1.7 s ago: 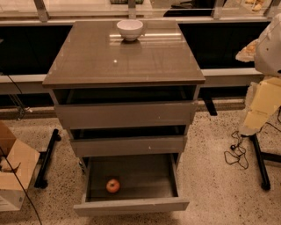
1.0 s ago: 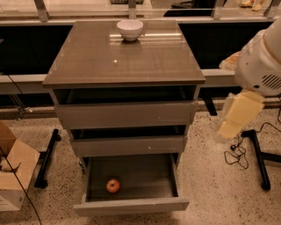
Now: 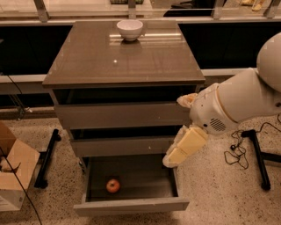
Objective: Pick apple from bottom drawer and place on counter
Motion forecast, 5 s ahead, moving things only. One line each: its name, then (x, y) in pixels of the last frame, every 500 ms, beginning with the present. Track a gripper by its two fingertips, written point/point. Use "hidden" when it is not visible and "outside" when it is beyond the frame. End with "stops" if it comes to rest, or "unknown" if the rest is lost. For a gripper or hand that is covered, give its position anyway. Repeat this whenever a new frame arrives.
robot gripper with yellow fingers: (166, 163)/(178, 101) (158, 169)/(173, 110) (150, 174)/(168, 119) (139, 177)/(156, 130) (136, 181)/(152, 138) (133, 184)/(148, 143) (124, 186)/(137, 145) (123, 191)/(137, 156) (124, 193)/(138, 163) (123, 194)/(138, 166) (118, 193)/(136, 167)

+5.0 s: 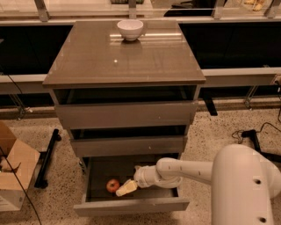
red apple: (113, 186) (113, 186) (113, 186) (113, 186) (113, 186) (111, 186) (111, 185) (114, 181) (124, 178) (135, 167) (138, 148)
robot gripper with yellow fingers: (118, 193)/(136, 167) (114, 194)/(131, 169) (109, 194)/(126, 171) (107, 194)/(125, 172) (106, 193)/(123, 175) (104, 191)/(113, 179) (103, 189)/(111, 178) (106, 186)/(115, 175) (116, 182)/(125, 170) (126, 172)/(134, 158) (129, 154)/(136, 137)

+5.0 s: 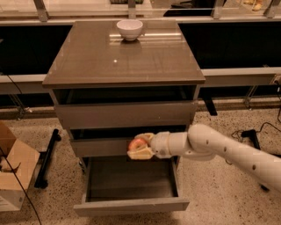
red apple: (138, 148) (134, 110) (131, 93) (128, 85) (124, 73) (123, 49) (121, 41) (123, 47) (126, 52) (128, 55) (128, 56)
robot gripper with yellow fingers: (129, 154)/(136, 137) (123, 119)/(131, 99) (120, 103)/(128, 82) (118, 95)/(125, 73) (117, 84)/(120, 64) (113, 59)/(120, 39) (111, 49)/(119, 30) (113, 53)/(122, 36) (115, 57)/(124, 42) (117, 61)/(126, 45) (117, 63)/(128, 44)

